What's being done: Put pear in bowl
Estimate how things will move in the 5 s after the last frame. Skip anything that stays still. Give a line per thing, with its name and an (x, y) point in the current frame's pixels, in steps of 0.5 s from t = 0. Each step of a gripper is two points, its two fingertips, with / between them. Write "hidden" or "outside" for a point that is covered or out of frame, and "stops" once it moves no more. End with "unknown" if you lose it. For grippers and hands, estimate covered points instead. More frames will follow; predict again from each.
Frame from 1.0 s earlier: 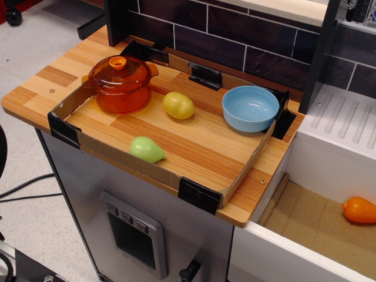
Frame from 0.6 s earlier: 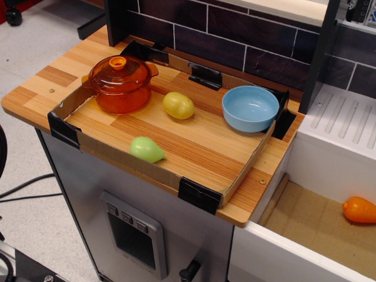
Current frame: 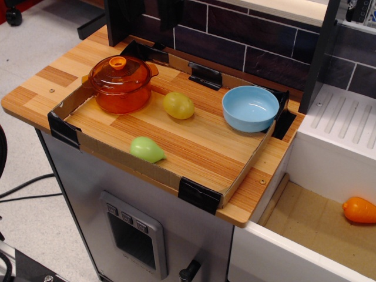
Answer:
green toy pear: (147, 150) (147, 150) (147, 150) (147, 150) (145, 149) (141, 147) (140, 144) (150, 120) (196, 63) (230, 78) (241, 110)
black robot gripper: (136, 17)/(168, 28) (135, 43)/(159, 57) (132, 78)/(154, 96) (135, 103)/(158, 124) (134, 116)/(156, 140) (129, 128)/(149, 152) (129, 134)/(148, 154) (141, 115)/(162, 131) (183, 61)/(212, 71) (217, 78)/(245, 87) (226, 92)/(257, 105)

